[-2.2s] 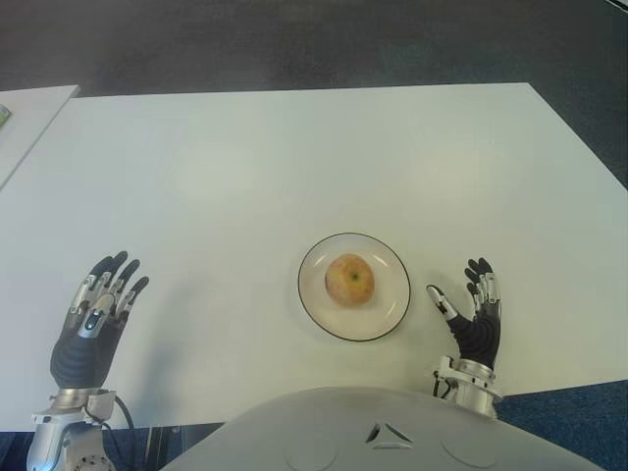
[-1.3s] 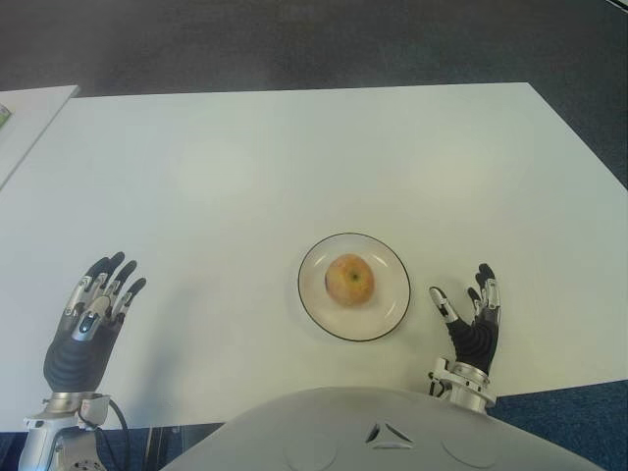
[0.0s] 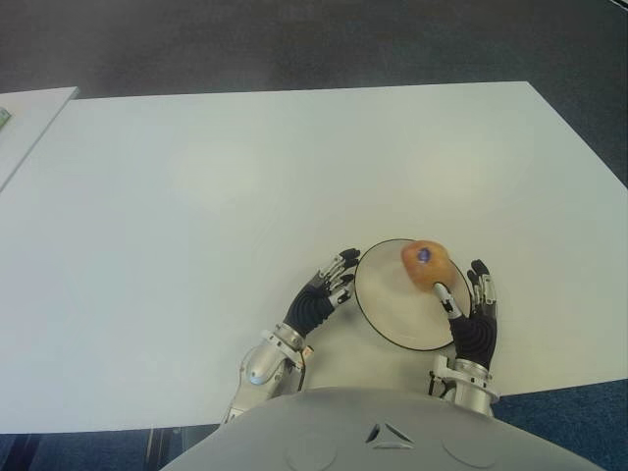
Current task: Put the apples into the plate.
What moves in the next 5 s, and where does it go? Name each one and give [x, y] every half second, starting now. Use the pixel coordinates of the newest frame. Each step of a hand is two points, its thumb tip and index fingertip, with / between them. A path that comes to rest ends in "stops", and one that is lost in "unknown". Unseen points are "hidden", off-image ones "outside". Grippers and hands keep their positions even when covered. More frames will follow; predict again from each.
red-yellow apple: [427, 266] [446, 272] [434, 264] [430, 262] [437, 267] stops
left robot hand: [350, 290]/[354, 250] [353, 292]/[356, 251] [353, 292]/[357, 252] [354, 293]/[357, 253] [335, 265]/[334, 231] [324, 247]/[319, 218] [323, 247]/[318, 217] [322, 248]/[316, 218] [321, 251]/[314, 222] [321, 254]/[314, 225] [324, 256]/[317, 228]
right robot hand: [437, 285]/[477, 261] [437, 284]/[481, 260] [437, 285]/[481, 262] [438, 285]/[482, 262] [441, 290]/[484, 267] [443, 294]/[485, 270] [443, 294]/[485, 271] [444, 294]/[486, 270] [445, 292]/[488, 268] [446, 290]/[490, 266] [451, 288]/[494, 264]

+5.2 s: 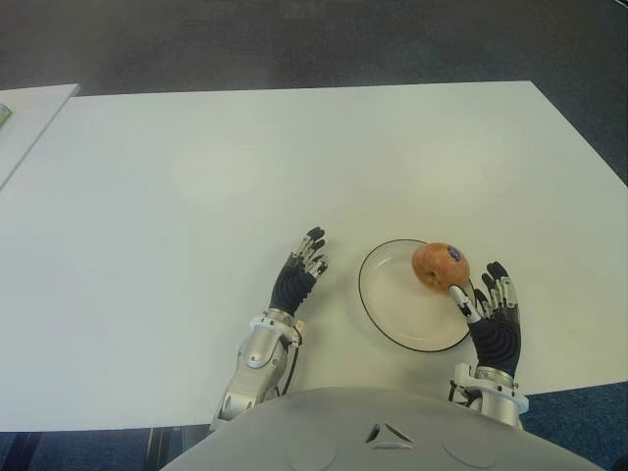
left robot hand: [325, 257]/[319, 229] [320, 255]/[314, 228] [316, 253]/[308, 226] [305, 249]/[297, 223] [287, 241]/[276, 215] [268, 233]/[255, 207] [265, 234]/[251, 208] [255, 243]/[241, 220] [255, 259]/[241, 233] [258, 268]/[245, 239] [265, 272]/[253, 243]
right robot hand: [452, 287]/[496, 263] [454, 288]/[498, 264] [456, 289]/[500, 265] [459, 291]/[502, 268] [464, 294]/[503, 272] [468, 297]/[504, 276] [475, 287]/[506, 269] [466, 275]/[495, 251] [475, 270]/[502, 245] [484, 264]/[510, 238] [486, 259]/[511, 233]

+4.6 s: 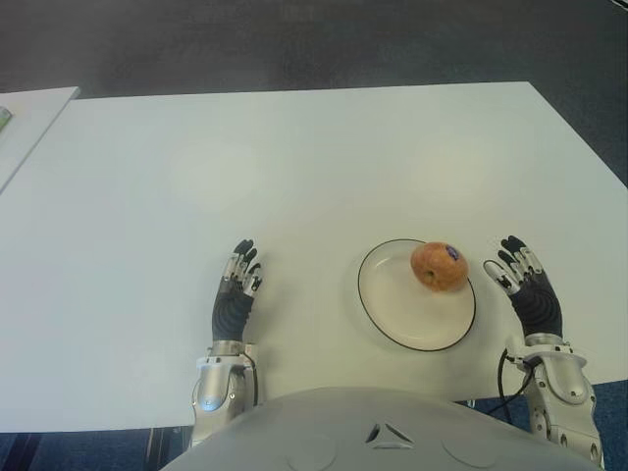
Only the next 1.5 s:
right robot hand: [486, 263]/[511, 236] [484, 257]/[510, 230] [474, 250]/[498, 221] [465, 247]/[485, 217]

